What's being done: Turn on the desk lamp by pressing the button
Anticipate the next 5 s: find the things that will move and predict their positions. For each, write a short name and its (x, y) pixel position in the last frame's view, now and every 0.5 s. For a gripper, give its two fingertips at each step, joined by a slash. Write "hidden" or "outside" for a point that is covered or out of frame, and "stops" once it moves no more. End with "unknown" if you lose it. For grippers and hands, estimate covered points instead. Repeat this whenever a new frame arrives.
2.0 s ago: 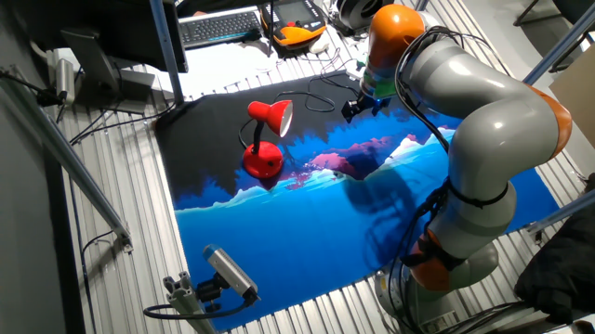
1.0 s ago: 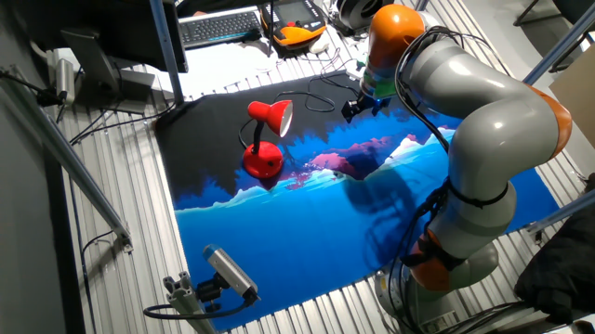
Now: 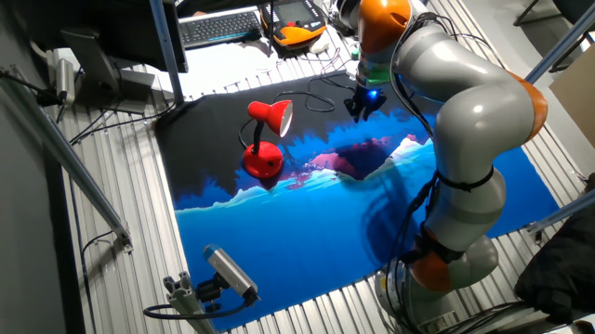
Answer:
gripper: (355, 121)/(362, 119) (359, 120)/(359, 120) (359, 120)/(359, 120) (359, 120)/(359, 120) (358, 120)/(358, 120) (358, 120)/(358, 120) (357, 120)/(357, 120) (356, 120)/(356, 120) (341, 124)/(341, 124) (325, 133)/(325, 133) (309, 141)/(309, 141)

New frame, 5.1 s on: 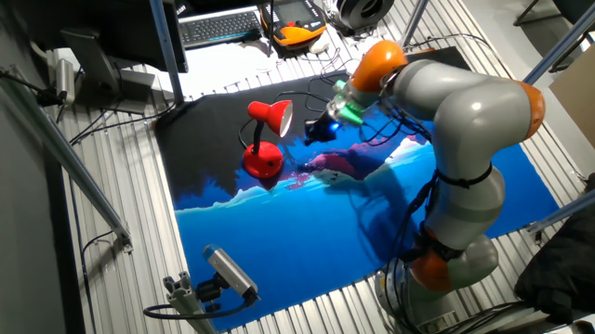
gripper: (307, 142)/(307, 142) (301, 146)/(301, 146) (298, 148)/(298, 148) (292, 153)/(292, 153) (288, 154)/(288, 154) (288, 155)/(288, 155) (288, 155)/(288, 155) (288, 155)/(288, 155) (284, 157)/(284, 157) (276, 158)/(276, 158) (272, 160)/(272, 160)

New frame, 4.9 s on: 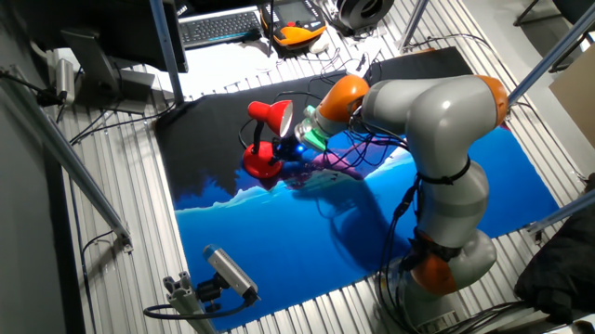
gripper: (273, 160)/(273, 160) (270, 161)/(270, 161) (269, 162)/(269, 162) (269, 163)/(269, 163) (270, 163)/(270, 163) (270, 165)/(270, 165) (273, 163)/(273, 163) (281, 160)/(281, 160) (291, 157)/(291, 157) (303, 149)/(303, 149) (310, 136)/(310, 136)

